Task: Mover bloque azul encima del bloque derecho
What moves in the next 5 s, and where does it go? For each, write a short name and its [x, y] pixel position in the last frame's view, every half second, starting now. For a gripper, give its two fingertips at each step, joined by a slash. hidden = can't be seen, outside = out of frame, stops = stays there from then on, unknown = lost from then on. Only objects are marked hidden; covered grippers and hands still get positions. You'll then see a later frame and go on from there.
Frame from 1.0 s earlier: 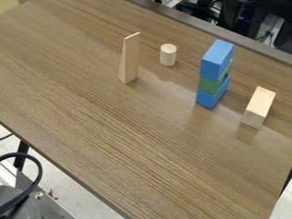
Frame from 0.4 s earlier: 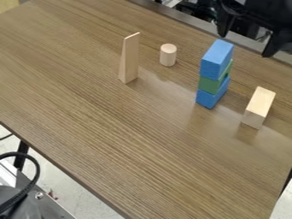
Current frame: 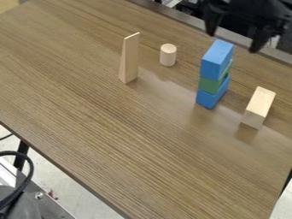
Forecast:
blue rectangular block: [217, 59] [217, 59] [217, 59] [217, 59] [215, 59] [217, 57] [230, 49] [246, 77] [257, 88] [262, 90] [263, 92]
black robot gripper: [210, 36]/[252, 53] [202, 33]/[242, 45] [202, 37]/[240, 48] [203, 43]/[238, 54] [202, 55]/[230, 64] [205, 58]/[229, 67] [218, 49]/[245, 59] [232, 77]/[259, 87] [243, 88]/[270, 98] [247, 91]/[275, 100] [249, 93]/[275, 102]

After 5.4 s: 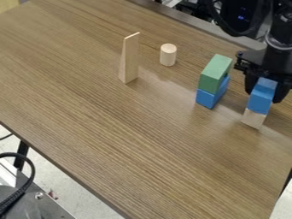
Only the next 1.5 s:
black robot gripper: [250, 94]/[276, 103] [250, 94]/[276, 103] [247, 91]/[279, 102] [240, 97]/[276, 110]

